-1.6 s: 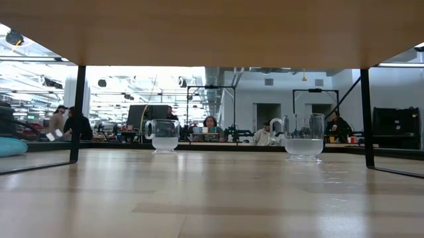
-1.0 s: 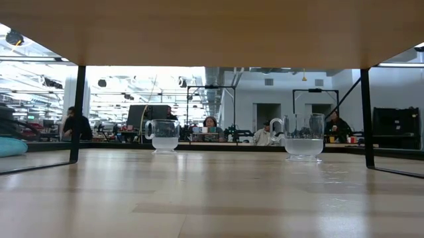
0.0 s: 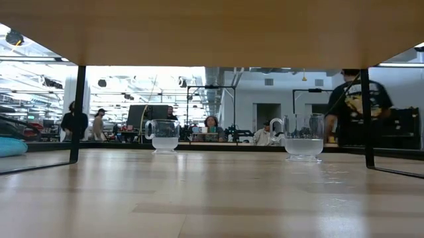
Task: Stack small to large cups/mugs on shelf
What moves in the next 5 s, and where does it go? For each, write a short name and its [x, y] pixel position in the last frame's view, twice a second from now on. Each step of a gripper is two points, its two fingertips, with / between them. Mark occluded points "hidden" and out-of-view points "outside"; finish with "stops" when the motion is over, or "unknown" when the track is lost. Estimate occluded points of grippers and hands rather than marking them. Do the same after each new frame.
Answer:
left gripper: outside outside outside outside outside outside outside outside outside [144, 87]/[154, 82] [147, 102]/[156, 97]

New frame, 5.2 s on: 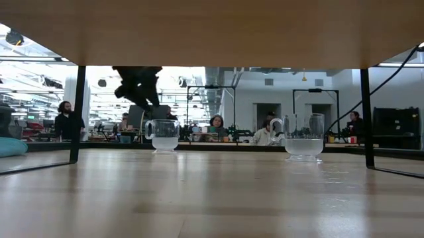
small clear mug: [164, 136] [164, 136] [158, 135] [174, 97] hidden hidden hidden hidden hidden hidden hidden
left gripper: [150, 112]/[158, 106] [152, 128]/[160, 125] [151, 128]/[157, 126] outside outside outside outside outside outside outside outside

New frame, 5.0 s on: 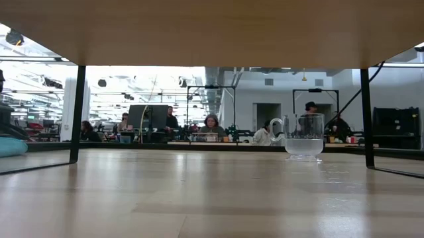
wooden shelf with black legs: [216, 38] [216, 38] [216, 38] [216, 38] [216, 38] [216, 38] [216, 38] [219, 38] [225, 38] [231, 38] [235, 38]

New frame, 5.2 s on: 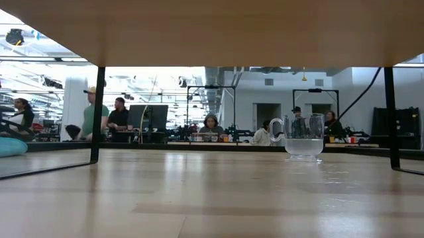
large clear mug: [301, 137] [301, 137] [301, 137] [301, 137] [301, 137] [309, 133] [294, 92] hidden hidden hidden hidden
right gripper: outside outside outside [321, 87]/[330, 95] [308, 114]/[315, 120] [310, 125]/[315, 128] [300, 90]/[304, 93] outside outside outside outside

